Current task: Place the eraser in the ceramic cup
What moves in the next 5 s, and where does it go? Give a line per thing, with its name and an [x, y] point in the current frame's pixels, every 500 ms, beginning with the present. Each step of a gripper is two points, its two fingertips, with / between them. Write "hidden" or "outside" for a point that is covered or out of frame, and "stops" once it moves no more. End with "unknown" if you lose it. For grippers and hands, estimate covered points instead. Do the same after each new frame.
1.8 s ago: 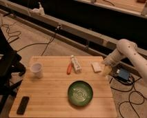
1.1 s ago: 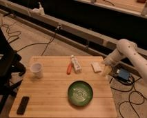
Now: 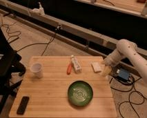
robot's right gripper: [102, 76]/[102, 65] [102, 76]/[101, 64] [88, 75]/[82, 63] [66, 79]/[55, 68] [63, 82]/[49, 72] [61, 82]/[48, 73] [49, 83]/[35, 75] [36, 90]/[20, 83] [32, 95]/[16, 88] [31, 99]/[14, 94] [29, 106]/[11, 102]

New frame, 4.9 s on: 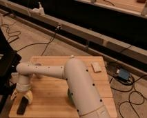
black eraser: [23, 105] [23, 105] [23, 105] [22, 103] [30, 97] [37, 90] [42, 85] [43, 84] [47, 76] [46, 66] [40, 61]
robot's right gripper: [29, 105]/[11, 101] [28, 109]/[13, 106] [24, 106]/[20, 105] [23, 104]/[22, 103] [29, 97]/[28, 97] [38, 91]/[37, 90] [44, 85]/[43, 84] [45, 84]/[44, 84] [50, 76]/[49, 75] [48, 66]/[48, 65] [42, 62]/[42, 61]

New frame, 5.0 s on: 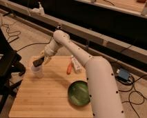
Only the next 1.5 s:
black eraser: [40, 61] [36, 63] [34, 64] [33, 63]
robot's right gripper: [42, 62]/[42, 61] [39, 65]/[38, 63] [39, 68]/[33, 60] [39, 69]/[32, 59]

